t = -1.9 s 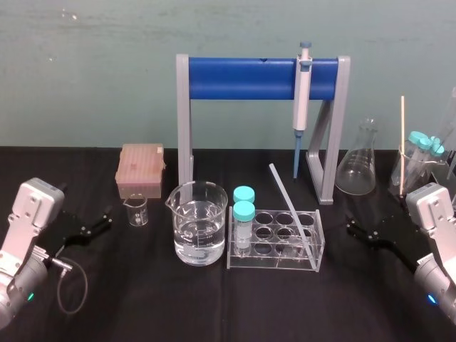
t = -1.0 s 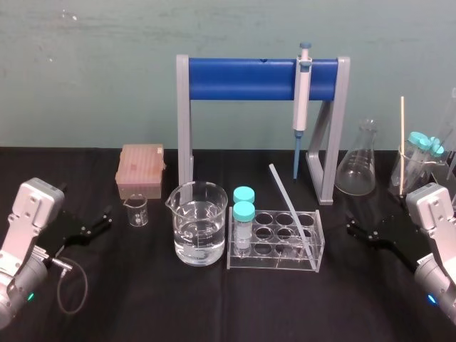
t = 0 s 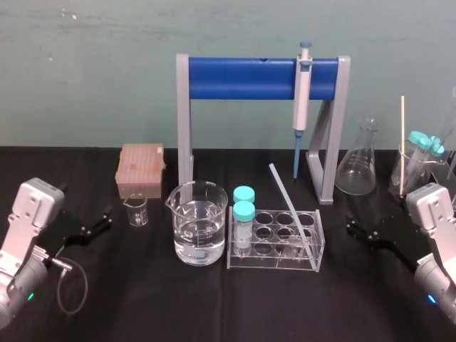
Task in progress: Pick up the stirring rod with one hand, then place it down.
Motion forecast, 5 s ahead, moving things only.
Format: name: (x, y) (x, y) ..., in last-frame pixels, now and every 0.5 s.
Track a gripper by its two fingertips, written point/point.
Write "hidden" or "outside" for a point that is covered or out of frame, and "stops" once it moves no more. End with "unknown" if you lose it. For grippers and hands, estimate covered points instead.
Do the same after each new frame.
white stirring rod: (294, 217) (294, 217) (294, 217) (294, 217) (294, 217) (294, 217) (294, 217) (294, 217) (294, 207) (296, 159) (300, 146)
robot's right gripper: (346, 213)/(385, 194) (342, 194)/(381, 172) (302, 177)/(336, 151) (273, 184)/(302, 158) (258, 196)/(283, 174) (259, 196)/(284, 176) (262, 193)/(279, 178) (270, 188)/(275, 183) (273, 186)/(275, 184) (274, 132)/(277, 130) (292, 124)/(295, 122)

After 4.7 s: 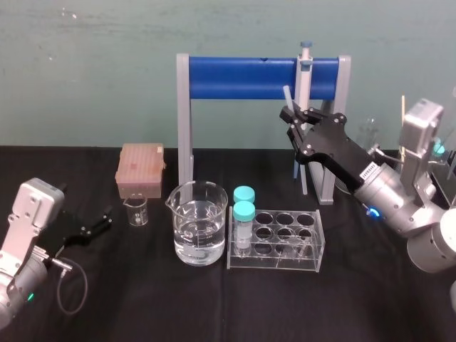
white stirring rod: (296, 140) (302, 151) (307, 161) (311, 169) (311, 169) (311, 169) (311, 169) (311, 169) (311, 169) (311, 169) (310, 177)
robot's right gripper: (282, 111)/(285, 108) (299, 136)/(302, 134) (302, 140)/(305, 137) (301, 139)/(304, 137) (301, 139)/(304, 137) (301, 139)/(304, 137) (301, 139)/(304, 137) (301, 139)/(304, 137) (301, 139)/(304, 137) (301, 139)/(304, 137) (298, 148)/(301, 146)

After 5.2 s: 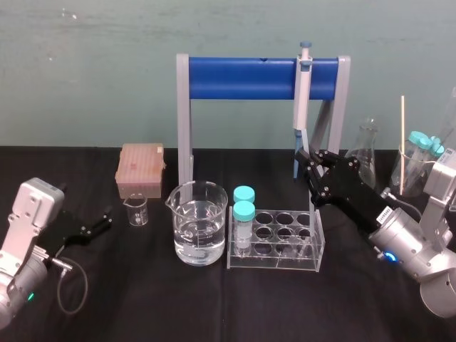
white stirring rod: (309, 183) (307, 187) (303, 192) (297, 200) (296, 203) (295, 207) (295, 212) (294, 216) stops
robot's right gripper: (297, 152)/(300, 150) (296, 155)/(299, 152) (290, 162)/(293, 160) (282, 170)/(284, 168) (277, 179)/(279, 177) (277, 179)/(279, 177) (272, 180)/(281, 173) (266, 184)/(285, 167) (270, 157)/(299, 133) (322, 146)/(355, 136) (328, 210)/(360, 203)

